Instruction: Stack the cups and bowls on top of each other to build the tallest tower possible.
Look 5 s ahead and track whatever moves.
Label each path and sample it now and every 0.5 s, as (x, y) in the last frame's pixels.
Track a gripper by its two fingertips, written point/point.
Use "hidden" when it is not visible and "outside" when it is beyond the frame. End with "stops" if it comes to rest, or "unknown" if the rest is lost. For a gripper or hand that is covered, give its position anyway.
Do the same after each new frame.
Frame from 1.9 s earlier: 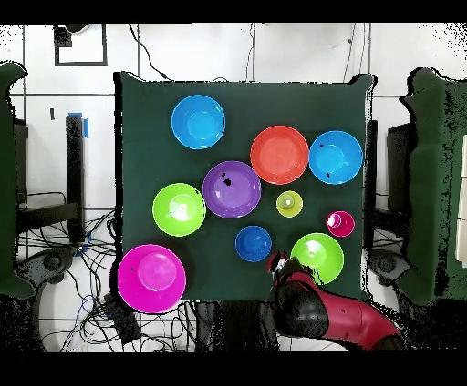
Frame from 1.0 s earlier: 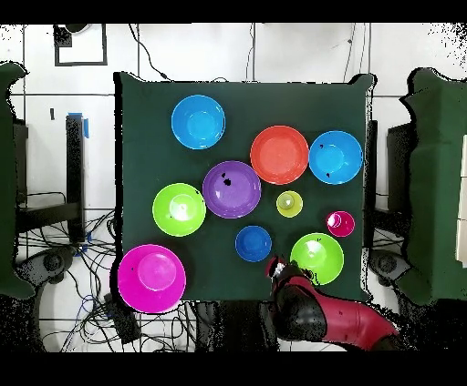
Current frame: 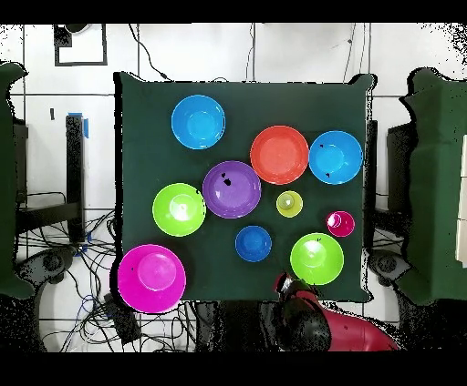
lime green bowl: (317, 259) (317, 259) (317, 259) (317, 259) (317, 259) (317, 259) (318, 259) (318, 258) (318, 258) (321, 254) (324, 251)
gripper: (288, 272)/(301, 279) (284, 281)/(296, 287) (275, 280)/(287, 285) (273, 281)/(285, 286) (276, 280)/(287, 286) (282, 276)/(294, 282) (286, 272)/(298, 278) (284, 272)/(296, 278) (284, 272)/(296, 278) (290, 267)/(302, 273) (294, 265)/(306, 271)

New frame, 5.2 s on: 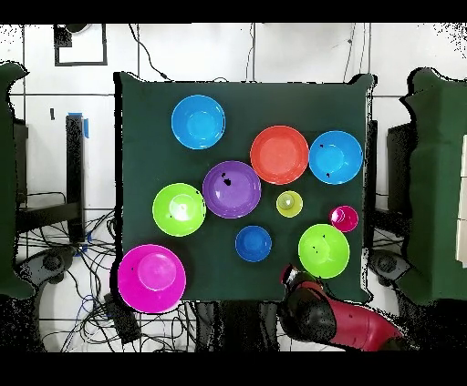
lime green bowl: (324, 251) (319, 256) (319, 256) (319, 256) (319, 256) (319, 256) (318, 256) (315, 256) (313, 256) (316, 255) (319, 256)

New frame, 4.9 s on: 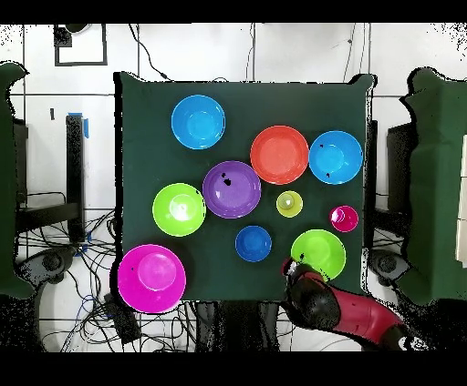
lime green bowl: (319, 256) (321, 257) (322, 258) (322, 258) (322, 258) (321, 263) (319, 270) (318, 269) (321, 269) (326, 272) (327, 274)
gripper: (292, 258)/(304, 264) (293, 254)/(304, 261) (292, 254)/(303, 260) (291, 254)/(302, 260) (290, 254)/(302, 260) (293, 255)/(300, 259) (296, 258)/(296, 258) (294, 257)/(294, 257) (296, 257)/(296, 257) (305, 260)/(305, 260) (308, 265)/(308, 265)

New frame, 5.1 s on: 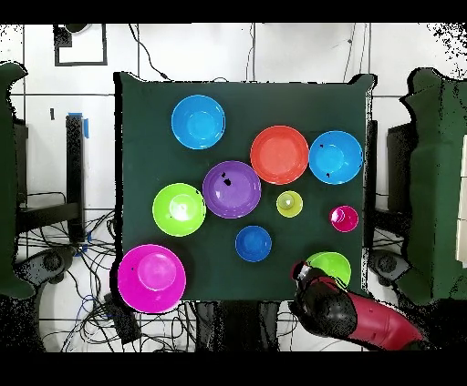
lime green bowl: (327, 274) (326, 274) (323, 273) (315, 273) (311, 271) (310, 270) (309, 271) (308, 274) (309, 275) (309, 274) (299, 267)
gripper: (308, 266)/(308, 266) (308, 266)/(308, 266) (306, 266)/(306, 266) (303, 270)/(303, 270) (302, 270)/(302, 270) (302, 270)/(302, 270) (302, 271)/(302, 271) (301, 276)/(301, 276) (303, 275)/(303, 275) (302, 274)/(304, 275) (295, 271)/(308, 278)

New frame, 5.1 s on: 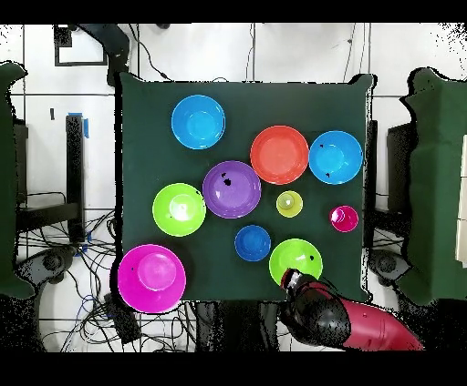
gripper: (293, 270)/(306, 277) (292, 270)/(305, 276) (277, 272)/(290, 277) (261, 274)/(274, 278) (260, 282)/(273, 287) (266, 287)/(279, 291) (264, 292)/(277, 295) (265, 290)/(279, 293) (270, 293)/(284, 296) (272, 299)/(286, 302) (270, 301)/(283, 305)

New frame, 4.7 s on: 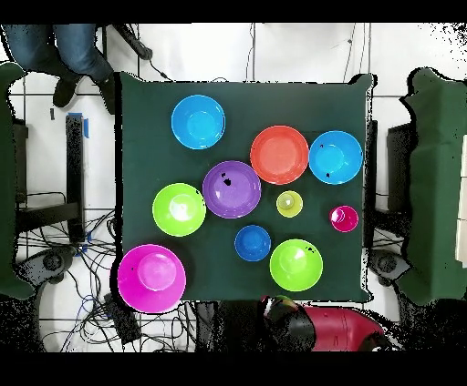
gripper: (272, 299)/(286, 302) (270, 301)/(283, 305) (267, 300)/(280, 304) (265, 300)/(278, 304) (264, 302)/(277, 305) (269, 303)/(281, 307) (275, 307)/(287, 311) (275, 309)/(288, 312) (273, 305)/(286, 307) (272, 297)/(285, 300) (273, 294)/(286, 297)

